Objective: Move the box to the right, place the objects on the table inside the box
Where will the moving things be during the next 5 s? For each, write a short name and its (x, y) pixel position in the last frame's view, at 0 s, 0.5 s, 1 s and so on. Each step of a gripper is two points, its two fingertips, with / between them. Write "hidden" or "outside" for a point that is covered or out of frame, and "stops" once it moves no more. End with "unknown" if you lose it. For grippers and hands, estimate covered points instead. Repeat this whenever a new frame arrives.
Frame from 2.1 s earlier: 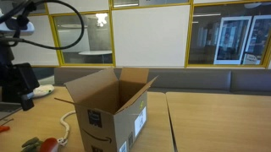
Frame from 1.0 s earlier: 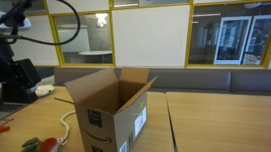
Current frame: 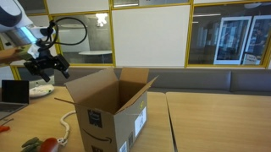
open cardboard box: (111, 111) (111, 111) (112, 111) (120, 110) (127, 110) (140, 109) (155, 106) (169, 110) (173, 115) (171, 116) (168, 115)
gripper: (68, 78)/(50, 81) (90, 79)/(76, 83) (100, 81)/(88, 84) (99, 82)/(94, 83) (108, 81)/(107, 81) (126, 80)/(126, 80) (139, 73)/(139, 74) (150, 76)/(149, 76) (156, 81)/(156, 82) (152, 82)/(150, 83) (151, 76)/(142, 80)

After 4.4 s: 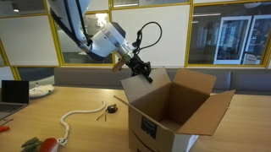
open cardboard box: (171, 116) (168, 115) (166, 115) stops
gripper: (152, 82)/(151, 83) (151, 78)/(143, 82) (140, 64)/(129, 70) (112, 66)/(100, 68) (101, 83)/(88, 83) (103, 99)/(89, 100) (108, 105)/(94, 106) (115, 106)/(103, 107) (120, 106)/(108, 108) (119, 108)/(107, 109) (118, 110)/(107, 111)

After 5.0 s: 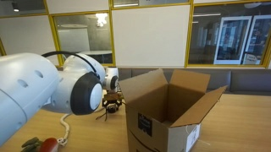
black and orange tape measure with strap: (112, 109) (112, 104) (112, 99) (113, 79) (119, 66) (123, 58) (127, 53) (135, 53) (145, 64) (152, 77) hidden
gripper: (118, 110)/(107, 111) (118, 110)/(109, 111) (118, 101)/(109, 101) (118, 80)/(110, 81) (124, 66)/(115, 66) (128, 60)/(120, 61) (129, 55)/(121, 56) (140, 54)/(129, 54) (148, 68)/(136, 67) (160, 86)/(149, 82) (170, 97)/(157, 89)

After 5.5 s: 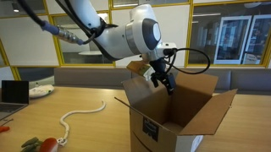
gripper: (171, 94)/(158, 87) (155, 84)/(144, 79) (130, 75)/(121, 71) (98, 94)/(92, 85) (91, 120)/(88, 106) (99, 130)/(97, 114) (96, 136)/(96, 119) (93, 146)/(96, 128) outside/(100, 140) outside/(112, 150) outside

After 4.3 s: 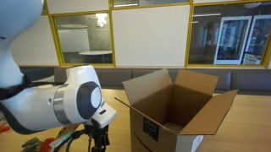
large orange tape measure: hidden hidden hidden hidden hidden hidden hidden (96, 106) (97, 79) (108, 42) (133, 48)
gripper: outside/(108, 146) outside outside outside outside outside (100, 147)/(98, 136) (99, 120)/(97, 112) (99, 88)/(96, 82) (113, 42)/(109, 39) (138, 55)/(133, 51)

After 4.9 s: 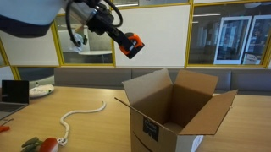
large orange tape measure: (131, 45) (144, 63) (158, 81) (169, 102) (171, 122) stops
gripper: (135, 52)/(130, 48) (154, 73)/(148, 68) (166, 86)/(160, 81) (173, 95)/(165, 87) (171, 90)/(161, 80) (152, 69)/(142, 63) (118, 78)/(109, 72) (86, 95)/(77, 89) (71, 116)/(61, 108) (62, 132)/(51, 123) (50, 144)/(42, 134)

